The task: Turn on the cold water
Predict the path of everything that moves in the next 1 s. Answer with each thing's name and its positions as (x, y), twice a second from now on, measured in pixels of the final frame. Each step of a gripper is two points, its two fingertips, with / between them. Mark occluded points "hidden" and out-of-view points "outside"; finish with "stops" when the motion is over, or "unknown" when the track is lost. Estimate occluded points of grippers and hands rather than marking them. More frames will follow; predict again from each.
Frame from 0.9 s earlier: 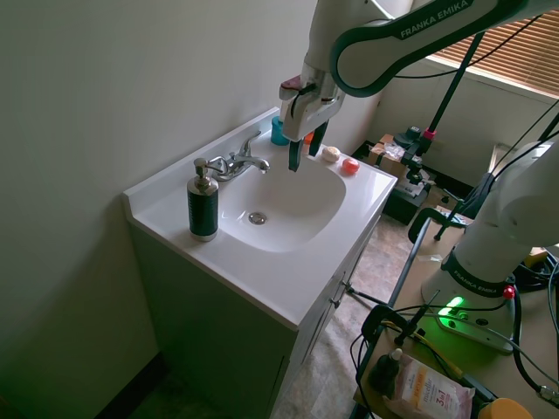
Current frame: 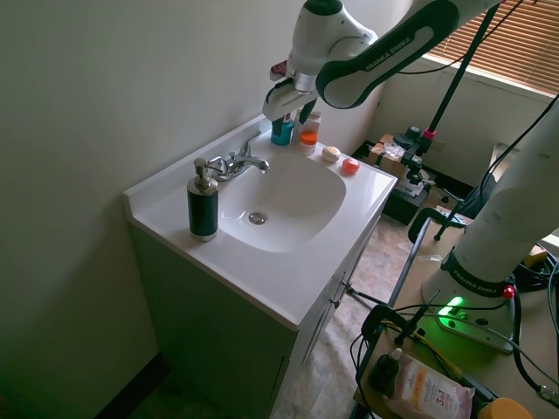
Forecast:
white robot gripper with black fingers: (278, 136)/(301, 124) (253, 132)/(276, 120) (248, 136)/(271, 125)

